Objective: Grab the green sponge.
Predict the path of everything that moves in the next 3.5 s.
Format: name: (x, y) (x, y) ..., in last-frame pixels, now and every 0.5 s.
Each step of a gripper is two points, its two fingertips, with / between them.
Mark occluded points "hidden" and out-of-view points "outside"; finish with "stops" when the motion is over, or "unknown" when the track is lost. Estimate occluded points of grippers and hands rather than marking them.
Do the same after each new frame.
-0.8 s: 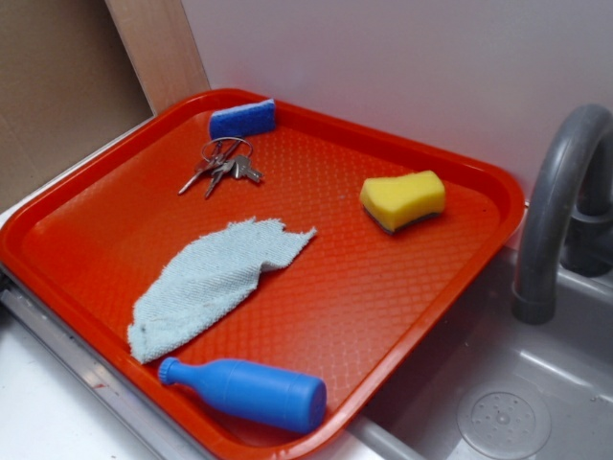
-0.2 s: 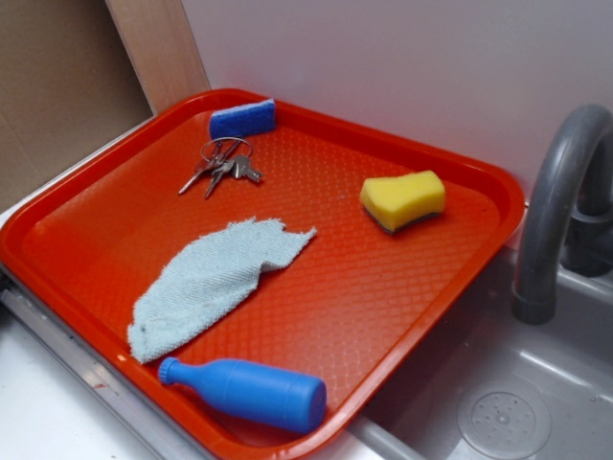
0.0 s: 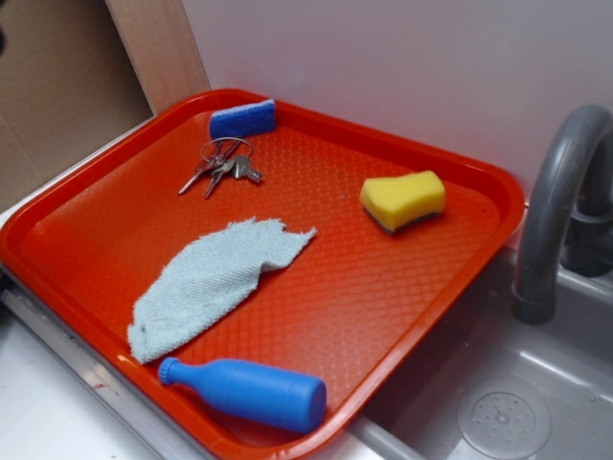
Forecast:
yellow sponge with green scouring side: (403, 201) (403, 201) (403, 201) (403, 201) (404, 203) (406, 206) (318, 153) (208, 86)
robot's right gripper: outside (124, 23)/(145, 49) (255, 65)/(278, 93) (345, 131)/(376, 162) (356, 147)/(389, 185) (367, 167)/(399, 206) (361, 179)/(382, 201) (198, 86)/(218, 98)

